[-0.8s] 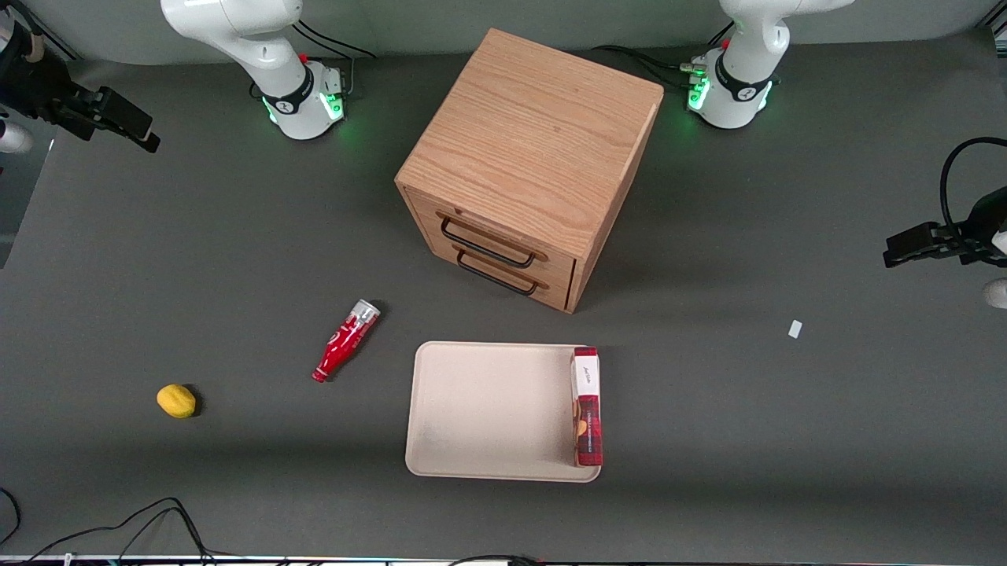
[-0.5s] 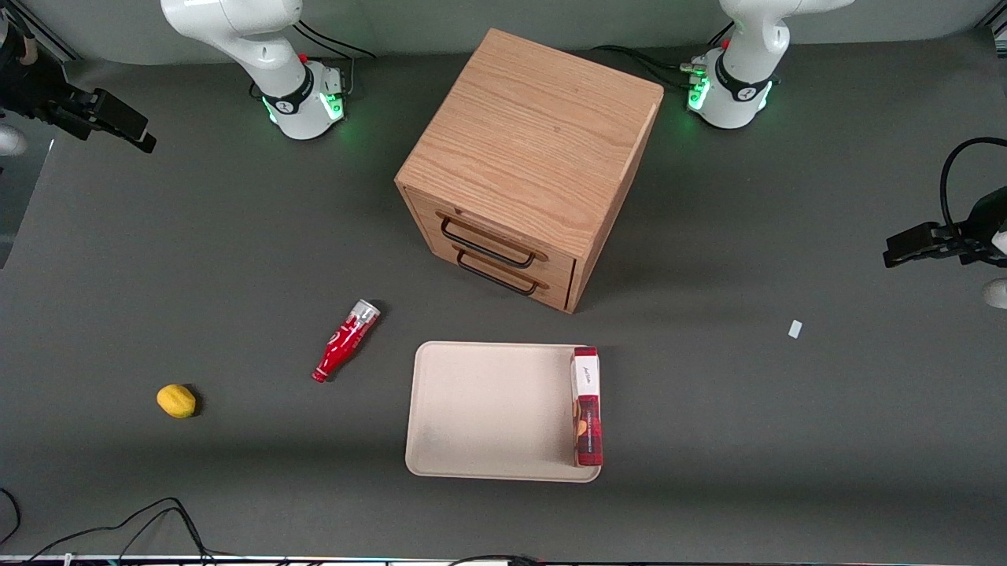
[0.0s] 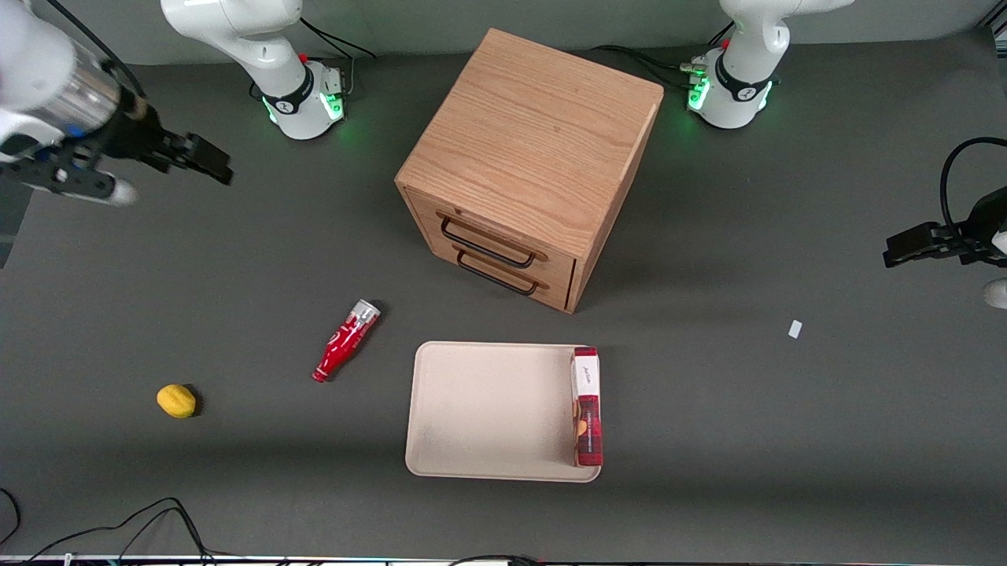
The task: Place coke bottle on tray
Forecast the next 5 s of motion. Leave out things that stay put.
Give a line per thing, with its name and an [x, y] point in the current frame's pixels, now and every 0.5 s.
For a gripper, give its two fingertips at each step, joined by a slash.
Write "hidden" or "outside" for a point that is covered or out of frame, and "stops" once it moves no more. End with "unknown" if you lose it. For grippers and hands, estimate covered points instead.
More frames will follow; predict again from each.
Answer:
red coke bottle: [348, 340] [348, 340] [347, 340] [345, 344] [343, 347] [336, 353] [372, 367] [404, 382] [420, 399] [432, 411] [441, 412]
gripper: [170, 167]/[227, 178] [284, 257]/[326, 281] [329, 309]/[361, 334] [339, 321]/[370, 344] [346, 329]/[364, 342] [317, 334]/[340, 343] [321, 324]/[350, 331] [412, 377]/[437, 382] [435, 396]/[456, 402] [424, 400]/[446, 405] [421, 398]/[460, 406]

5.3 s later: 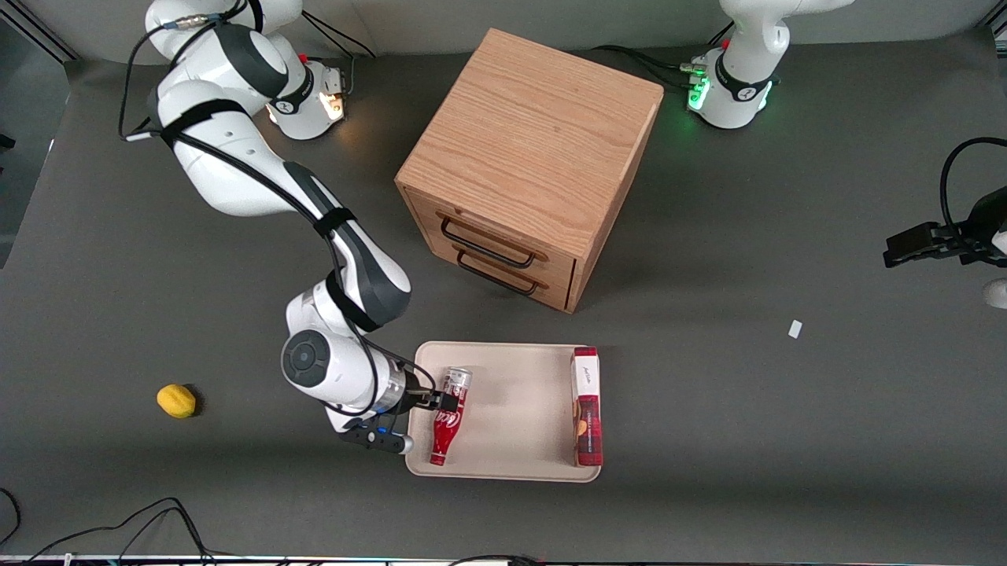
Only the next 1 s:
gripper: [412, 400]/[453, 408] [317, 356]/[367, 367] [161, 239]/[224, 249]

